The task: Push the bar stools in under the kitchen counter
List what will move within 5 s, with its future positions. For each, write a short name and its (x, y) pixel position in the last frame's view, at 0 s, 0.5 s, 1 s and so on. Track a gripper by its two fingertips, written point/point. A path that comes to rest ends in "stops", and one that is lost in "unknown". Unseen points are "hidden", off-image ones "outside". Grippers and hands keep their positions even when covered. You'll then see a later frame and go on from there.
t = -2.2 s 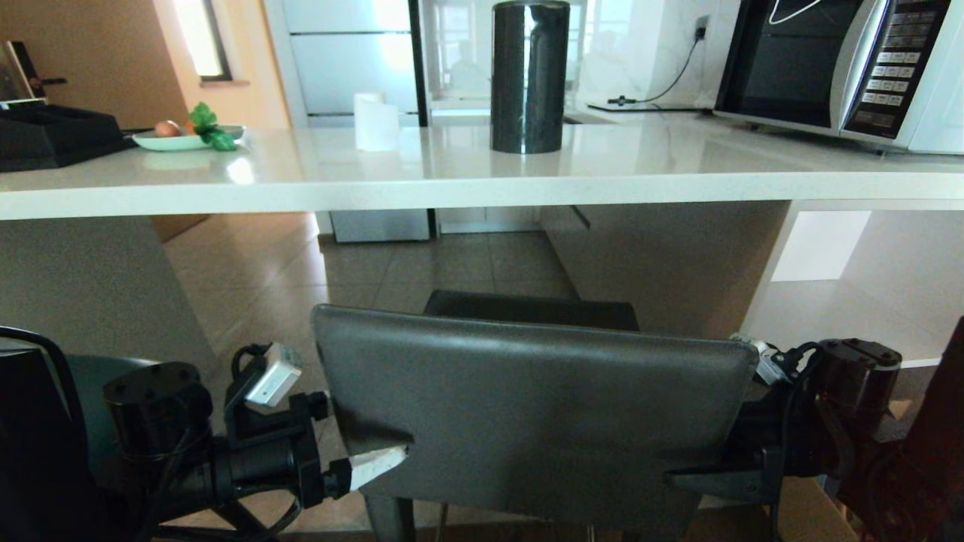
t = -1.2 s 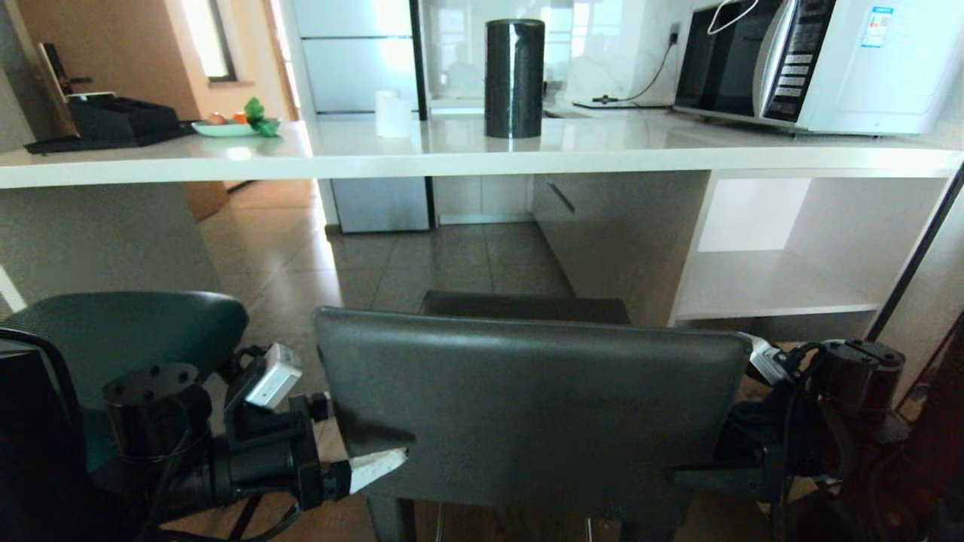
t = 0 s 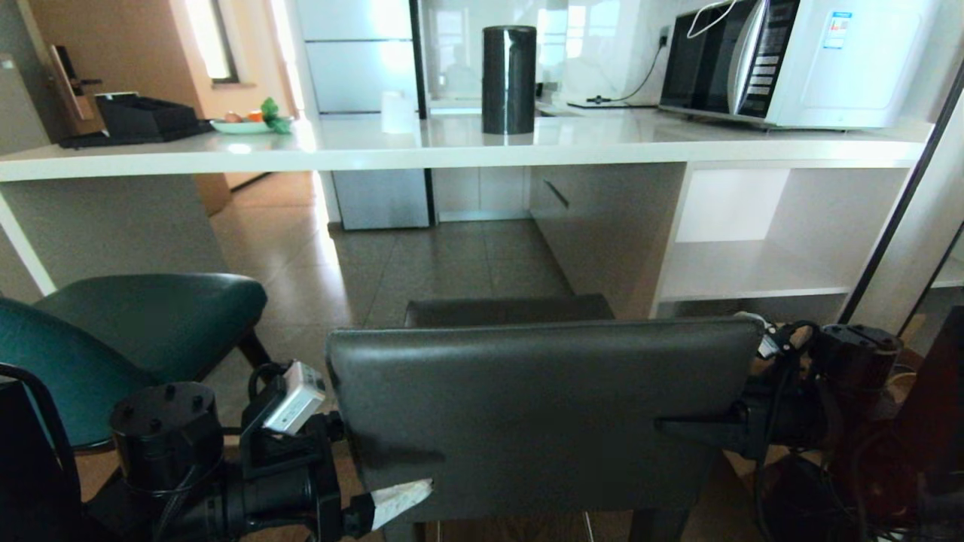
dark grey bar stool: (542, 420) (535, 420) (536, 420) (531, 419) (511, 417) stops
robot's left gripper: (413, 417)/(443, 495) (410, 413)/(439, 489) (368, 390)/(400, 446) (322, 381)/(358, 428) (178, 319)/(222, 334) (13, 255)/(36, 276) outside outside stops
robot's right gripper: (639, 398)/(639, 397) (634, 399)/(633, 398) (664, 393)/(663, 392) (742, 385)/(740, 384) (855, 368)/(854, 367) outside outside stops

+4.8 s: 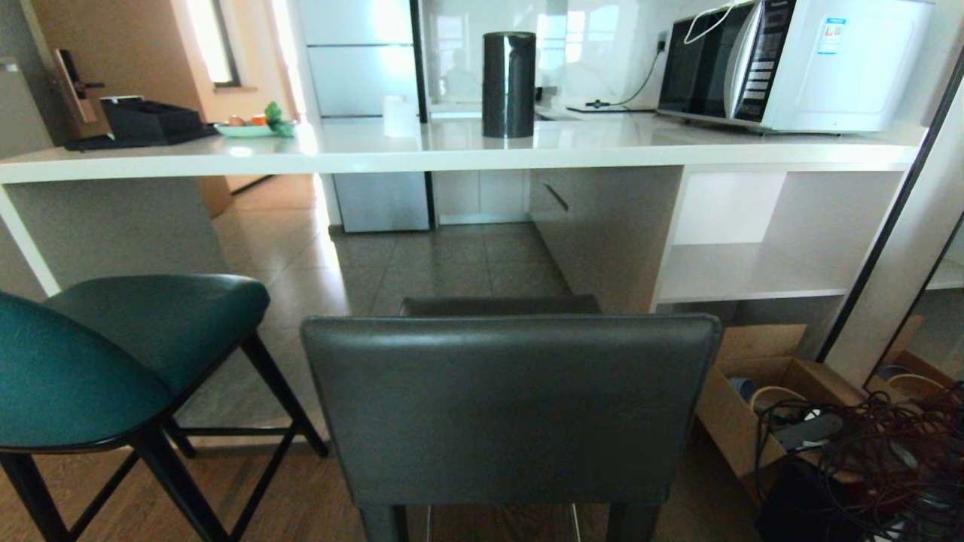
dark grey bar stool: (511, 417) (511, 417) (511, 417) (511, 417) (511, 417) (511, 417) (511, 417) (511, 417) (511, 417) (511, 417) (561, 417)

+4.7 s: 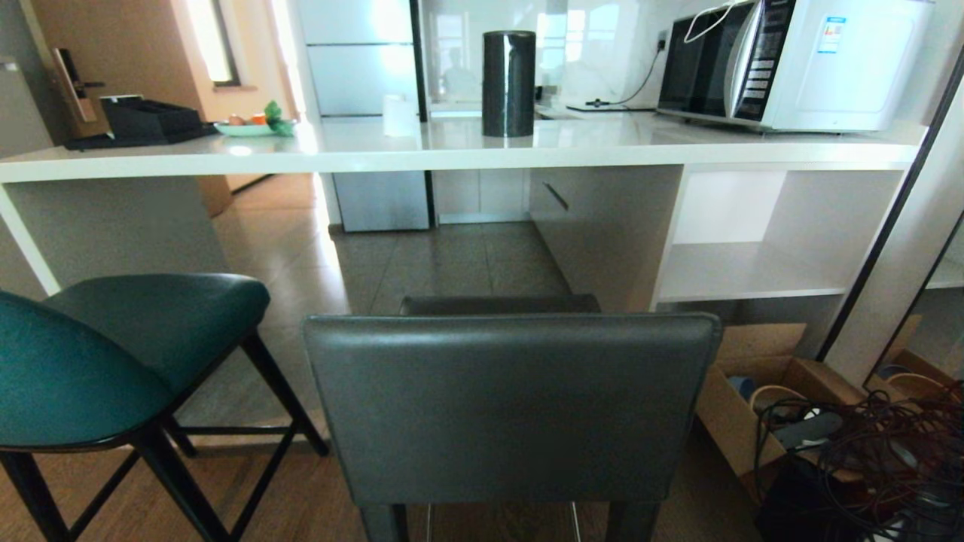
dark grey bar stool: (511, 417) (586, 417) (660, 417) (729, 415) (777, 413) (809, 411) (840, 409) (864, 404) (884, 400) stops
teal bar stool: (128, 391) (147, 391) (167, 390) (199, 390) (245, 390) (303, 389) (366, 388) (444, 388) (514, 387) (533, 387) (533, 387)

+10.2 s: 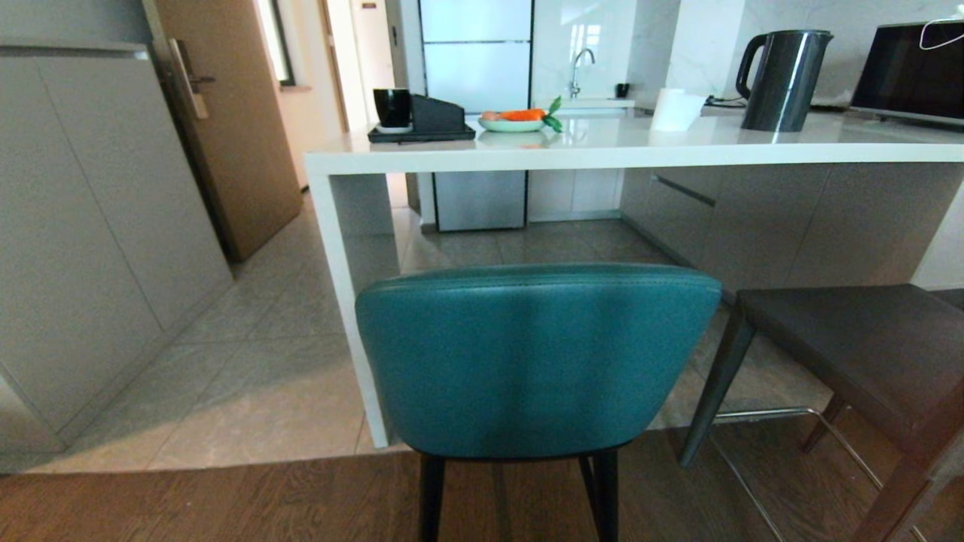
robot's left gripper: outside outside (54, 385)/(57, 385) (146, 352)/(149, 352) (202, 365)/(205, 365) (248, 331)/(250, 331) (278, 342)/(280, 342) (304, 323)/(306, 323) (346, 331)/(347, 332) (371, 334)/(373, 335) (373, 338)/(375, 338)
robot's right gripper: outside outside outside (918, 369)/(920, 369) (821, 340)/(824, 340) (785, 318)/(788, 318) (803, 306)/(805, 305) (737, 297)/(739, 297) (699, 301)/(701, 301) (688, 308)/(690, 308) (688, 312)/(690, 312)

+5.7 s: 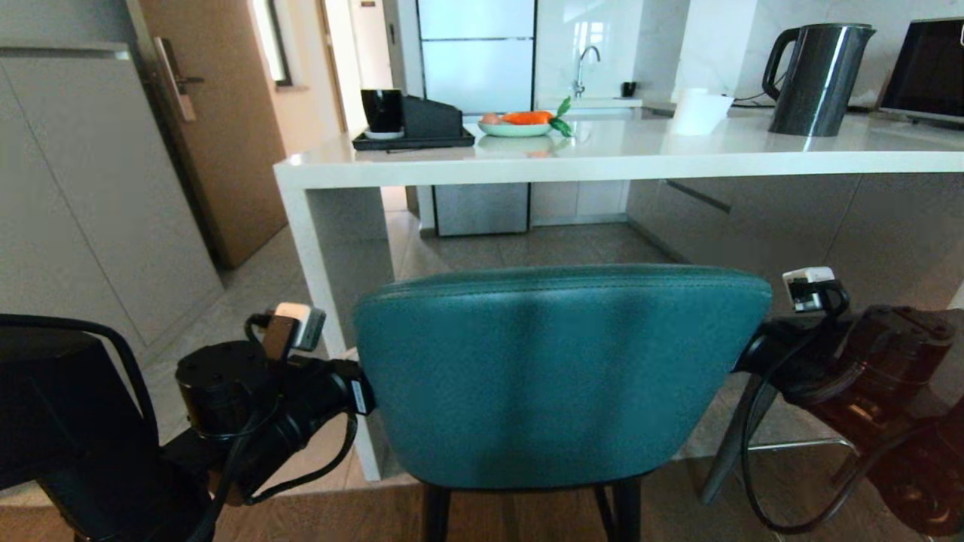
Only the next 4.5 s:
teal bar stool: (551, 396) (538, 402) (529, 408) (541, 424) (553, 426) (556, 427) (556, 428) (556, 428) (556, 428) (546, 425)
robot's left gripper: (374, 337)/(375, 338) (370, 340)/(372, 340) (360, 355)/(362, 355) (359, 372)/(361, 372) (368, 384)/(370, 385) (363, 382)/(365, 382) (355, 379)/(357, 380) stops
robot's right gripper: (687, 307)/(689, 306) (684, 314)/(686, 313) (667, 306)/(669, 306) (640, 272)/(642, 271) (659, 295)/(661, 294) (711, 313)/(712, 312) (772, 312)/(774, 312) (788, 363)/(789, 362) (745, 357)/(746, 356) (693, 343)/(695, 342)

